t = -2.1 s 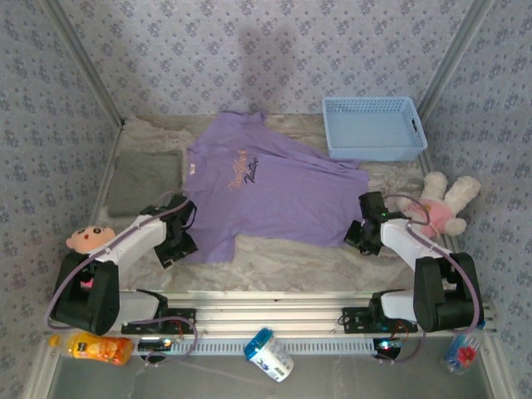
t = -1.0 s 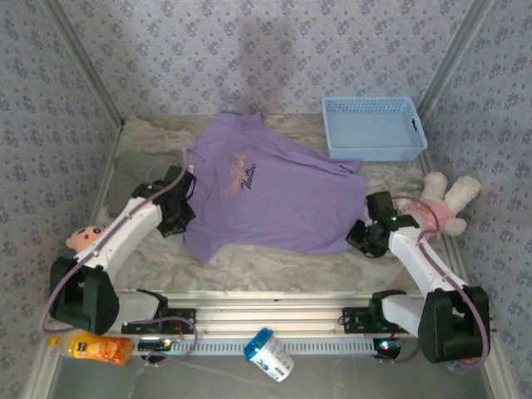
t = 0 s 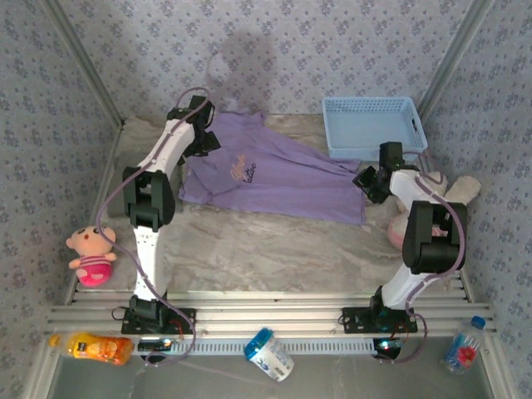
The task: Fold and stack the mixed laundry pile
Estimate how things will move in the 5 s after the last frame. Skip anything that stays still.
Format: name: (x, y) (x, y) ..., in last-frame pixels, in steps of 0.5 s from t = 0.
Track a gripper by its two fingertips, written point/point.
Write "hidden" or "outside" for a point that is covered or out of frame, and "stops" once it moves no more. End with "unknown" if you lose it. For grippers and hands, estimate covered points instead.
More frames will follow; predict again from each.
purple T-shirt: (264, 175) (264, 175) (265, 176) (277, 185) (277, 185) (276, 185) (275, 186) (276, 187) (275, 188) (271, 196) (267, 202)
robot's left gripper: (184, 161)/(209, 150) (207, 196)/(223, 190) (206, 200)/(221, 195) (204, 217)/(228, 210) (189, 224)/(203, 218) (194, 223)/(196, 221) (182, 223)/(182, 223) (188, 213)/(198, 208) (206, 222)/(210, 220) (190, 237)/(194, 236) (191, 230)/(198, 227)
robot's right gripper: (357, 184)/(366, 193) (337, 201)/(344, 206) (347, 211)/(354, 216) (363, 216)/(371, 220) (346, 208)/(355, 212) (345, 213)/(353, 217) (350, 216)/(358, 220) (340, 209)/(349, 213) (331, 213)/(341, 217) (326, 234)/(336, 237) (323, 214)/(335, 220)

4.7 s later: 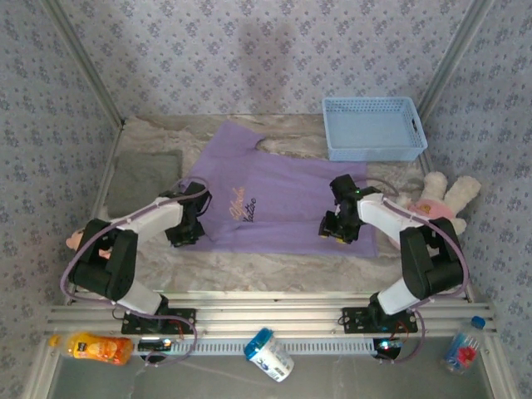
purple T-shirt: (267, 202) (267, 202) (267, 202) (267, 202) (267, 202) (267, 202) (267, 202) (267, 202) (267, 202) (267, 202) (269, 213)
robot's left gripper: (182, 242)/(187, 240) (200, 234)/(209, 230) (208, 238)/(216, 235) (213, 233)/(213, 233) (217, 196)/(233, 191) (203, 206)/(219, 202) (208, 213)/(219, 209) (220, 192)/(220, 192) (218, 183)/(233, 180) (202, 230)/(208, 228) (198, 244)/(204, 242)
robot's right gripper: (324, 235)/(337, 239) (323, 212)/(335, 218) (322, 211)/(334, 217) (321, 210)/(334, 216) (321, 211)/(333, 217) (316, 213)/(328, 218) (315, 212)/(326, 217) (315, 212)/(326, 217) (314, 213)/(325, 219) (326, 220)/(335, 224) (329, 232)/(340, 236)

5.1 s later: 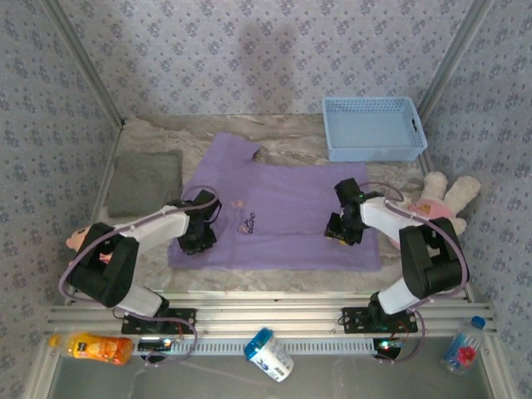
purple T-shirt: (269, 214) (271, 218) (271, 219) (271, 219) (271, 219) (272, 219) (273, 219) (273, 220) (273, 220) (275, 222) (278, 229)
robot's left gripper: (197, 250)/(204, 247) (197, 190)/(216, 182) (206, 145)/(224, 140) (204, 151)/(219, 143) (208, 154)/(214, 152) (219, 156)/(219, 156) (221, 154)/(222, 154) (221, 146)/(221, 146) (219, 146)/(219, 146) (210, 163)/(211, 163) (200, 184)/(200, 184)
robot's right gripper: (330, 236)/(341, 241) (334, 200)/(347, 206) (345, 178)/(357, 186) (346, 177)/(357, 185) (358, 170)/(366, 179) (363, 164)/(371, 173) (364, 165)/(365, 166) (363, 166)/(363, 166) (371, 170)/(371, 170) (373, 177)/(373, 177) (377, 189)/(378, 189)

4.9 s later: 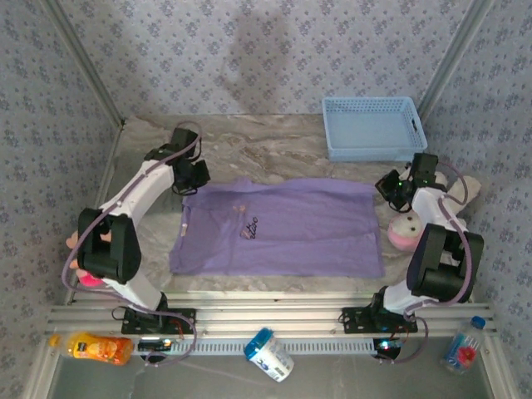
purple T-shirt: (278, 229) (278, 234) (278, 236) (278, 236) (280, 236) (281, 237) (283, 237) (284, 237) (286, 239) (285, 232) (283, 224)
robot's left gripper: (201, 182)/(201, 182) (195, 202)/(196, 202) (192, 210)/(192, 210) (185, 217)/(196, 211) (195, 206)/(210, 198) (207, 217)/(219, 211) (213, 194)/(219, 192) (209, 204)/(211, 203) (207, 197)/(212, 196) (211, 208)/(216, 206) (206, 187)/(212, 185)
robot's right gripper: (378, 187)/(378, 187) (380, 202)/(380, 203) (381, 211)/(381, 211) (378, 209)/(385, 219) (361, 202)/(366, 206) (353, 215)/(358, 221) (350, 190)/(353, 192) (371, 206)/(372, 207) (348, 199)/(352, 201) (321, 205)/(327, 209) (318, 192)/(326, 196)

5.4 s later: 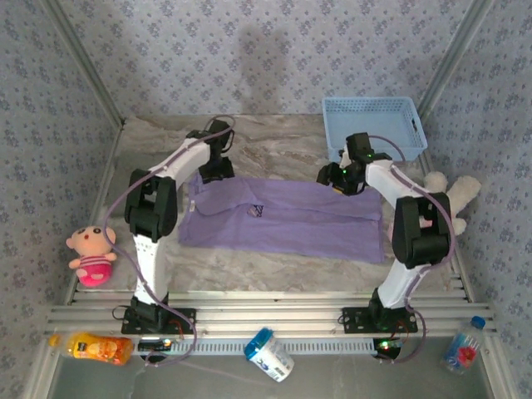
robot's left gripper: (212, 181)/(227, 178) (241, 175)/(252, 173) (241, 182)/(244, 181) (246, 200)/(247, 199) (225, 218)/(243, 213) (191, 210)/(209, 197) (178, 217)/(196, 202) (177, 219)/(195, 204) (189, 224)/(202, 213) (191, 220)/(200, 213) (197, 216)/(198, 216)
robot's right gripper: (320, 182)/(333, 188) (329, 198)/(343, 205) (333, 198)/(347, 206) (330, 191)/(344, 199) (296, 190)/(309, 194) (249, 198)/(261, 200) (243, 199)/(245, 199) (238, 235)/(244, 229) (255, 223)/(266, 217) (241, 233)/(253, 227) (247, 227)/(248, 227)

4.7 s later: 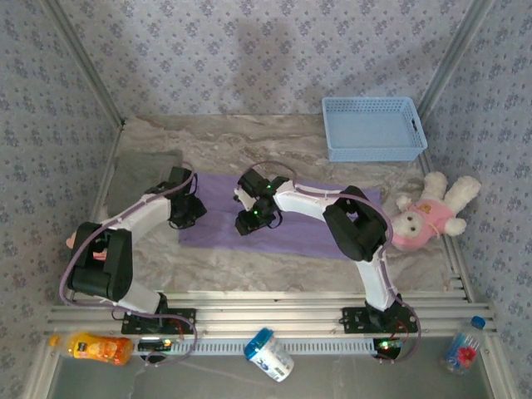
purple T-shirt: (282, 217) (282, 217) (282, 218) (282, 218) (282, 218) (282, 216) (282, 214) (284, 212) (289, 210) stops
robot's left gripper: (192, 219)/(200, 213) (197, 214)/(198, 214) (197, 222)/(197, 221) (188, 230)/(203, 218) (201, 200)/(212, 193) (203, 194)/(212, 189) (206, 187)/(220, 181) (225, 219)/(226, 219) (238, 196)/(238, 195) (254, 158)/(257, 157) (243, 160)/(257, 155)
robot's right gripper: (242, 231)/(252, 227) (249, 223)/(249, 223) (255, 218)/(256, 218) (263, 225)/(274, 222) (301, 202)/(313, 203) (334, 201)/(344, 205) (336, 199)/(346, 202) (339, 196)/(339, 196) (335, 210)/(335, 210) (311, 225)/(311, 225) (318, 199)/(319, 199)

